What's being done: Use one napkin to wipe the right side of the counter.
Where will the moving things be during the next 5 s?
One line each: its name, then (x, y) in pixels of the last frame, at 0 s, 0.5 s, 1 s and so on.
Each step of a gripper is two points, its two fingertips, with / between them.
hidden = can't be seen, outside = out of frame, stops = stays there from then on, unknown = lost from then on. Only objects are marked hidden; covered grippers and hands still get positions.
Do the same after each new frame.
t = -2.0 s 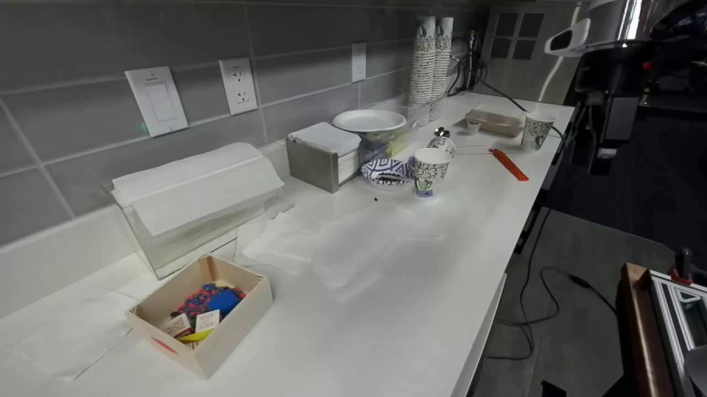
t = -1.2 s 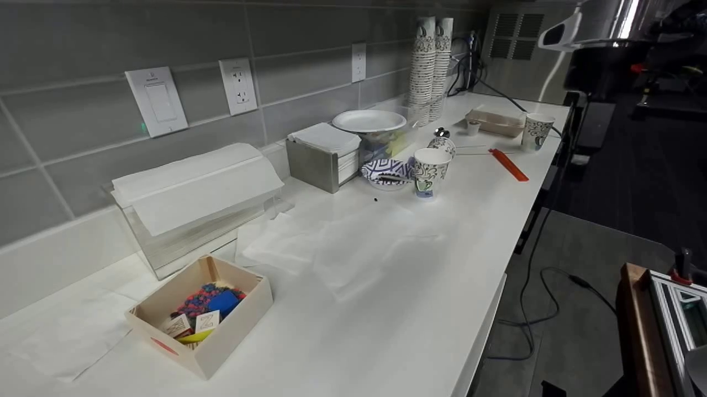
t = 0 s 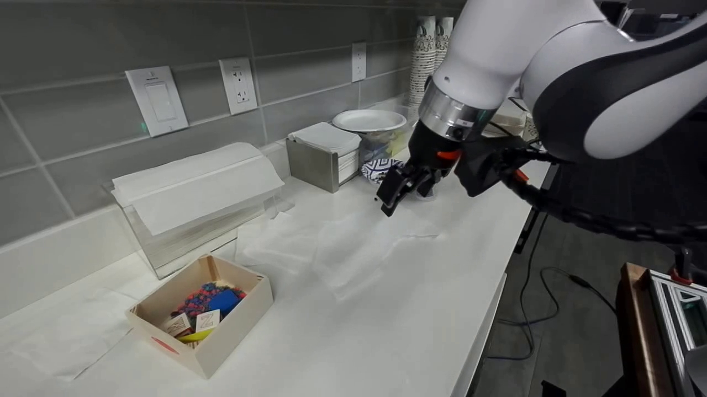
white paper napkin: (369, 245) (369, 245) (369, 245) (410, 240) (451, 235) (488, 226) (504, 201) (493, 194) (485, 190) stops
gripper: (420, 194)/(388, 212) (398, 208)/(368, 226) (385, 225)/(359, 239) (377, 227)/(369, 232) (428, 220)/(428, 221) (485, 198)/(485, 199) (498, 175)/(498, 175) (487, 162)/(486, 162) (486, 163)/(486, 163) (486, 170)/(486, 170) (486, 181)/(485, 181)

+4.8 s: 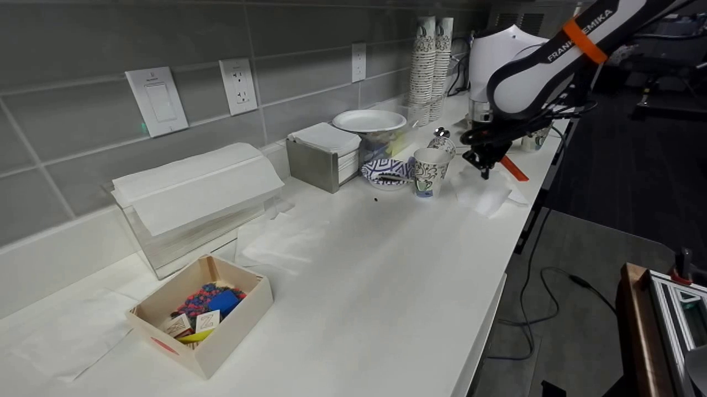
white paper napkin: (486, 189) (485, 183) (487, 182) (490, 181) (489, 179) (487, 178) (496, 181) (493, 180) (497, 183) (525, 174) (544, 184)
gripper: (486, 177)/(485, 177) (483, 178)/(482, 178) (470, 171)/(470, 171) (477, 174)/(477, 174) (492, 168)/(492, 169) (482, 170)/(482, 170) (490, 172)/(490, 172) (488, 171)/(488, 171) (492, 171)/(492, 172) (511, 157)/(511, 157) (538, 155)/(538, 155)

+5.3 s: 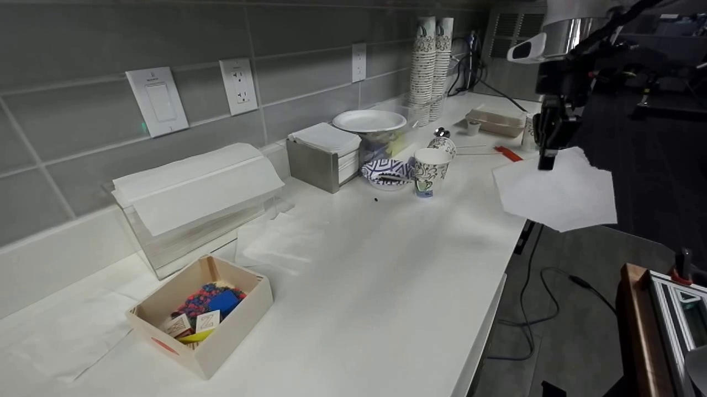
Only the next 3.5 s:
white paper napkin: (556, 192) (550, 201) (499, 217) (426, 246) (400, 251) (394, 255) (389, 262) (389, 262)
gripper: (544, 169)/(544, 169) (547, 175)/(547, 175) (498, 197)/(498, 198) (421, 220)/(421, 220) (399, 225)/(399, 226) (400, 221)/(396, 226) (426, 184)/(411, 203) (477, 141)/(459, 159)

